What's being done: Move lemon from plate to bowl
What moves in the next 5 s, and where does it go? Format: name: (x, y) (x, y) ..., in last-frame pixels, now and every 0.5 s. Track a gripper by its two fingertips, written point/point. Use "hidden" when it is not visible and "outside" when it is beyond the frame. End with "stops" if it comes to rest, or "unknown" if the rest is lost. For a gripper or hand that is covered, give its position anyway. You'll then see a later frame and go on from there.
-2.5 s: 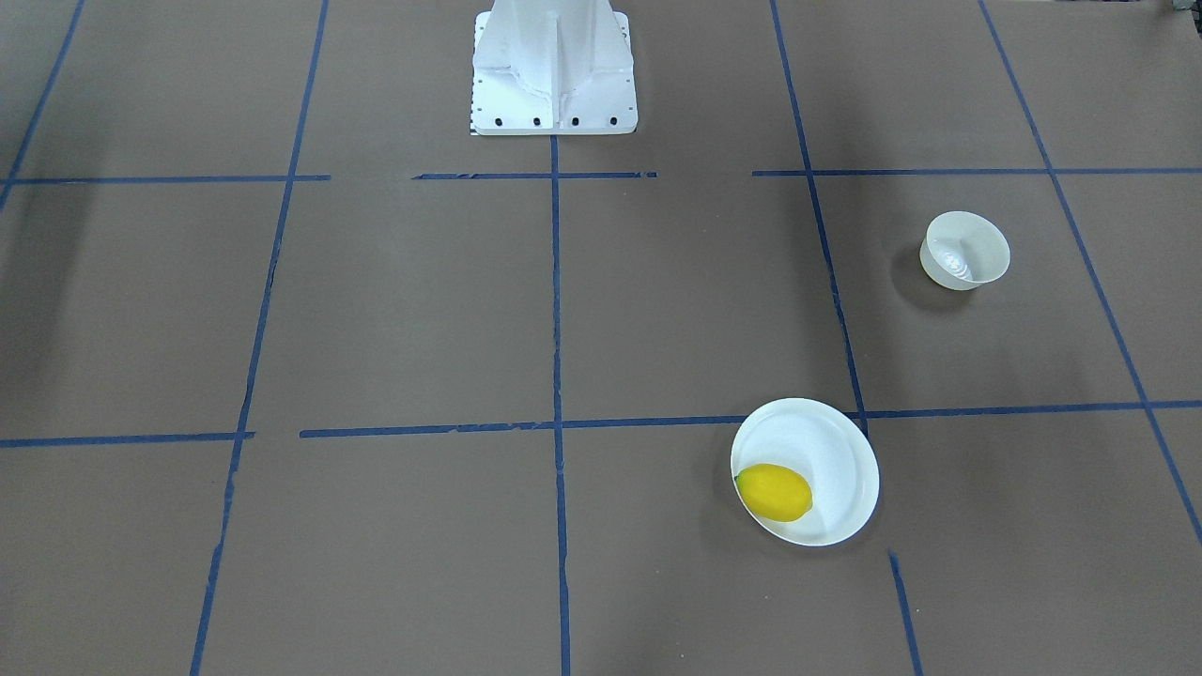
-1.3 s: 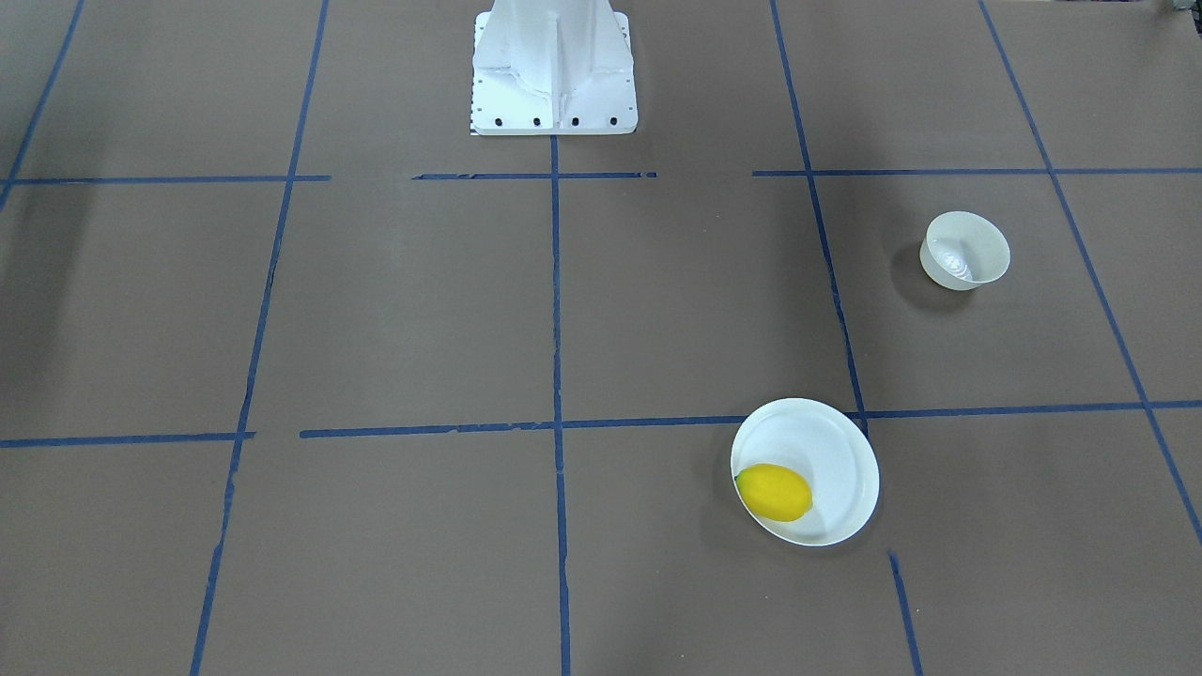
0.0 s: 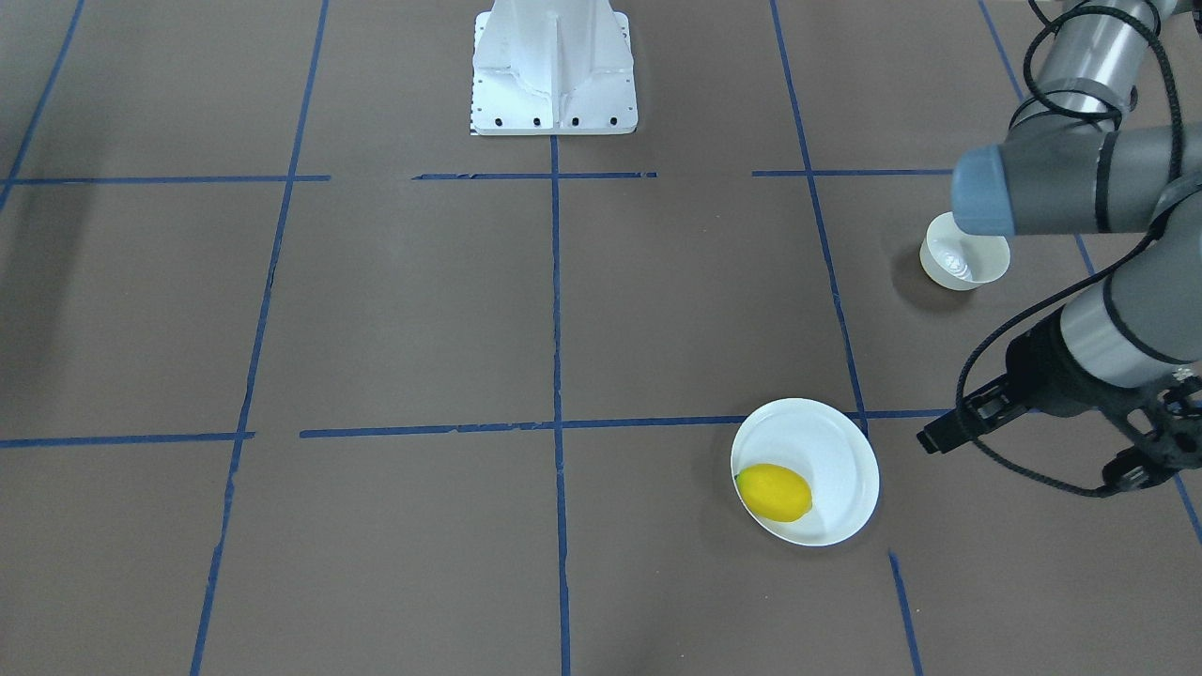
yellow lemon: (774, 492) (774, 492) (774, 492) (774, 492) (774, 492) (774, 492) (795, 484) (842, 451) (925, 371) (975, 311) (1005, 262)
robot's left gripper: (992, 406)/(932, 440) (847, 445)/(801, 502) (797, 457)/(757, 514) (787, 445)/(749, 499) (798, 461)/(765, 519) (797, 464)/(765, 520) (794, 474)/(770, 514) (862, 449)/(834, 482) (958, 360)/(916, 373) (1044, 280)/(996, 284) (1041, 252)/(995, 255)

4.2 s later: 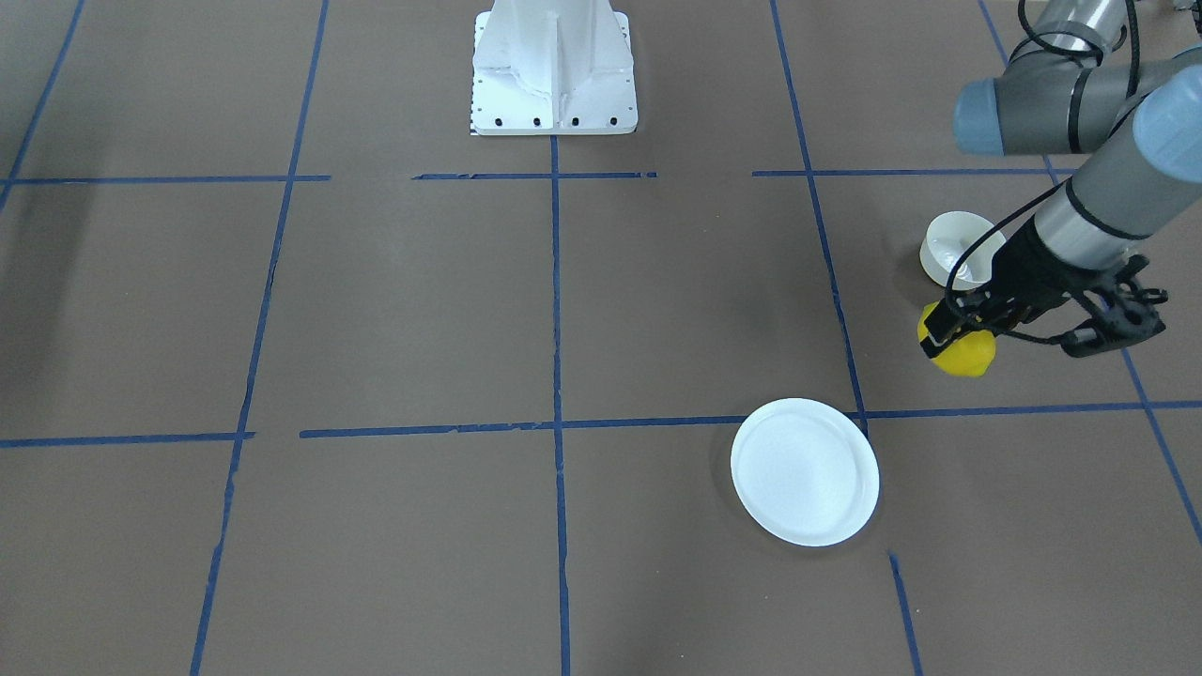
yellow lemon: (956, 342) (986, 293) (1014, 246) (1001, 252) (989, 255) (976, 252) (963, 250) stops
robot's left gripper: (989, 322)/(945, 328) (1054, 266)/(1007, 270) (1027, 247)/(982, 250) (1006, 252)/(964, 255) (1013, 252)/(959, 255) (1017, 248)/(956, 246) (1116, 252)/(1049, 242) outside/(1180, 206) outside stops

